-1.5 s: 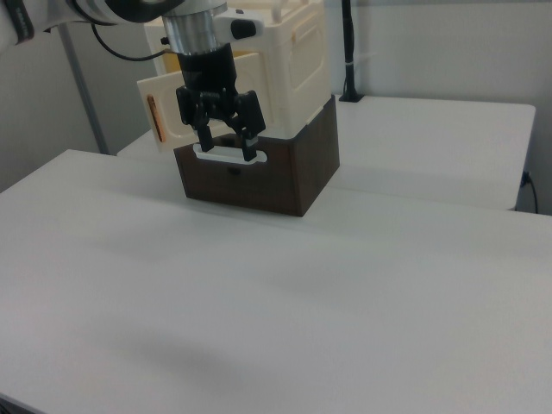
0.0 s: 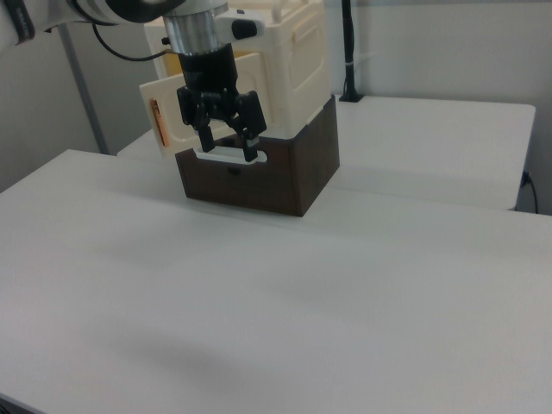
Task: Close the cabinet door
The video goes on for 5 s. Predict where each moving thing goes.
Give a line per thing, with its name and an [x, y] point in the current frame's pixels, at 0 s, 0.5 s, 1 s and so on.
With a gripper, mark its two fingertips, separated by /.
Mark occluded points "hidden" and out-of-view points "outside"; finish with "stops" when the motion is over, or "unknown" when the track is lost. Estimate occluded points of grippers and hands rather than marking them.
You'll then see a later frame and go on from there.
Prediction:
cream cabinet door with orange handle: [210, 103] [210, 103] [211, 103] [211, 103] [211, 103] [211, 100] [210, 97] [209, 93] [212, 91] [215, 88] [217, 86]
gripper: [251, 159]/[212, 151] [253, 160]/[214, 152] [250, 160]/[210, 153] [246, 158]/[204, 152] [233, 147]/[200, 146] [201, 132]/[197, 132] [189, 114]/[185, 115] [177, 126]/[173, 127] [172, 114]/[169, 114] [183, 107]/[181, 107] [186, 92]/[183, 92]

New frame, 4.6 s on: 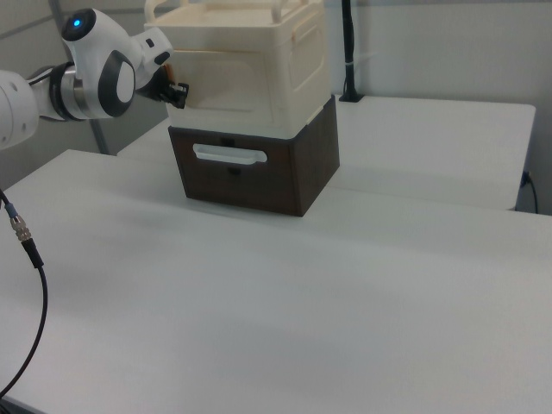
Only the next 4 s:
gripper: [184, 104]/[181, 104] [186, 88]/[183, 88] [193, 89]/[189, 88] [201, 104]/[197, 104] [202, 133]/[196, 133] [210, 163]/[182, 159] [225, 175]/[196, 169] [229, 169]/[197, 161] [234, 174]/[200, 166]

